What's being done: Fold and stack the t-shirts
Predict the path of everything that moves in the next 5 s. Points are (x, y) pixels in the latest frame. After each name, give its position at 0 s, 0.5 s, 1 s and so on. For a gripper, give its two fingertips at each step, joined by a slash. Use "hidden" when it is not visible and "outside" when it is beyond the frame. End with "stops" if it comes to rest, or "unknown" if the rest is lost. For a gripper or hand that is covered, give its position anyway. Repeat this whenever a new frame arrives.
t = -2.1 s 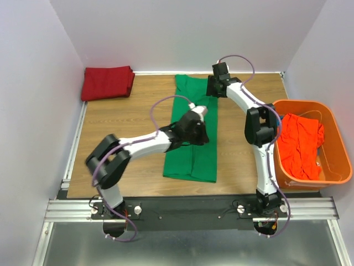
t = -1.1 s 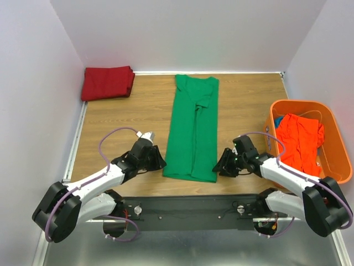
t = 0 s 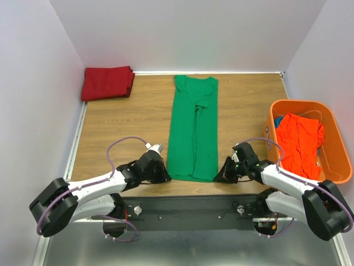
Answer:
green t-shirt: (194, 130) (194, 128) (194, 123) (195, 116) (195, 112) stops
robot's left gripper: (171, 179)/(171, 179) (179, 181)/(179, 181) (186, 152)/(186, 152) (184, 125)/(184, 125) (181, 116)/(181, 116) (177, 109)/(177, 109) (176, 110)/(176, 110) (178, 109)/(178, 109) (170, 103)/(176, 101) (193, 124)/(193, 124) (192, 139)/(192, 139)
robot's right gripper: (215, 179)/(215, 179) (221, 182)/(221, 182) (214, 149)/(214, 149) (211, 124)/(211, 124) (215, 113)/(215, 113) (212, 107)/(212, 107) (214, 109)/(214, 109) (214, 108)/(214, 108) (207, 100)/(216, 104) (211, 124)/(218, 127) (214, 133)/(219, 136)

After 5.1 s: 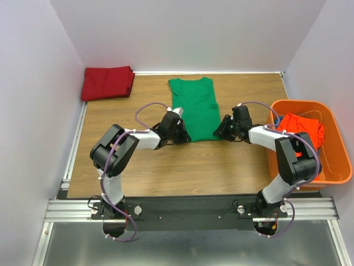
green t-shirt: (195, 110) (195, 110) (195, 111) (196, 112) (196, 112) (196, 112) (196, 112) (196, 112) (196, 115) (194, 125) (193, 136)
robot's left gripper: (191, 139)/(191, 139) (190, 132)/(190, 132) (183, 140)/(183, 140) (180, 137)/(180, 137) (177, 139)/(177, 138) (176, 142)/(180, 141) (176, 143)/(179, 143) (177, 143)/(180, 142) (178, 143)/(178, 143) (175, 155)/(175, 155) (170, 167)/(173, 166)
robot's right gripper: (214, 133)/(219, 136) (206, 127)/(211, 129) (204, 136)/(207, 137) (210, 138)/(213, 139) (222, 139)/(226, 140) (223, 141)/(227, 142) (222, 139)/(227, 142) (221, 139)/(226, 141) (222, 140)/(222, 140) (221, 154)/(221, 154) (216, 166)/(221, 169)

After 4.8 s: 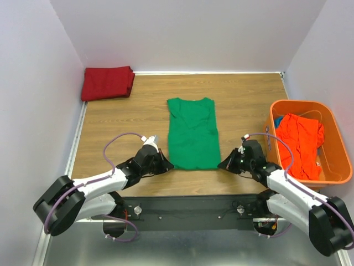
robot's left gripper: (174, 166)/(174, 166) (169, 142)/(172, 141) (174, 120)/(174, 120) (175, 122)/(175, 122) (174, 126)/(174, 126) (173, 127)/(173, 127) (173, 128)/(173, 128) (173, 128)/(173, 128) (173, 127)/(173, 127) (176, 108)/(176, 108) (179, 103)/(179, 103)
robot's right gripper: (219, 165)/(219, 165) (209, 133)/(217, 136) (183, 96)/(189, 96) (175, 100)/(180, 99) (169, 99)/(175, 98) (171, 105)/(175, 104) (175, 102)/(175, 102) (179, 98)/(179, 98) (179, 100)/(185, 100) (189, 88)/(198, 88) (210, 103)/(216, 104)

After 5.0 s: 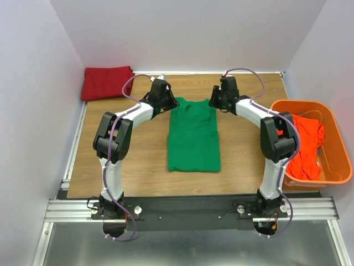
robot's left gripper: (179, 104)/(179, 104) (178, 104)/(178, 104) (178, 104)/(178, 104) (178, 106)/(178, 106) (177, 107)/(177, 107) (177, 107)/(177, 107) (177, 106)/(177, 106) (168, 119)/(169, 119) (165, 151)/(168, 150) (166, 167)/(170, 166) (168, 171)/(172, 169)
robot's right gripper: (209, 104)/(215, 105) (207, 112)/(212, 112) (206, 111)/(210, 111) (209, 107)/(209, 107) (211, 108)/(211, 108) (216, 112)/(216, 112) (215, 118)/(218, 119) (219, 118)/(225, 120) (218, 155)/(223, 158) (217, 169)/(222, 173) (216, 169)/(220, 173)

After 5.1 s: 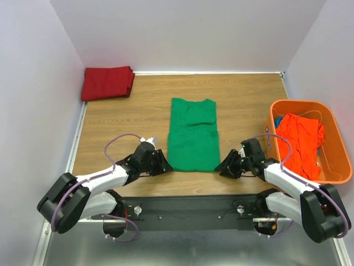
green t-shirt: (194, 136) (194, 136) (193, 137) (194, 131) (192, 122) (194, 116) (192, 112) stops
robot's left gripper: (168, 170)/(173, 169) (172, 169)/(172, 169) (170, 169)/(170, 169) (173, 151)/(173, 151) (173, 119)/(173, 119) (183, 94)/(183, 94) (174, 94)/(176, 93) (167, 93)/(169, 93) (166, 103)/(172, 101) (164, 103)/(173, 102) (165, 108)/(174, 107)
robot's right gripper: (216, 169)/(220, 173) (218, 170)/(219, 171) (219, 171)/(219, 171) (221, 156)/(221, 156) (220, 127)/(220, 127) (223, 108)/(223, 108) (216, 100)/(223, 103) (217, 103)/(221, 105) (207, 118)/(210, 119) (205, 120)/(208, 121) (205, 117)/(208, 118)

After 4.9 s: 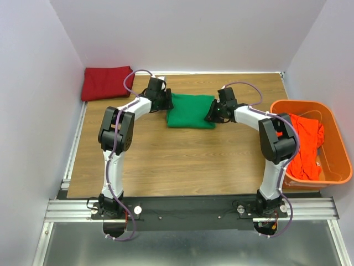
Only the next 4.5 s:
green t-shirt: (191, 111) (193, 112) (172, 94) (135, 77) (116, 70) (112, 71) (109, 77) (106, 83) stops
robot's left gripper: (164, 108)/(173, 107) (175, 108)/(175, 108) (158, 80)/(158, 80) (125, 61)/(125, 61) (106, 53)/(106, 53) (97, 53)/(97, 53) (83, 60)/(95, 56) (97, 60)/(109, 55) (158, 89)/(171, 88) (162, 104)/(175, 105)
robot's right gripper: (205, 119)/(208, 120) (207, 109)/(210, 110) (209, 115)/(212, 117) (210, 119)/(213, 120) (210, 121)/(213, 123) (210, 123)/(213, 124) (209, 123)/(213, 125) (211, 118)/(214, 120) (217, 114)/(221, 115) (226, 115)/(230, 117)

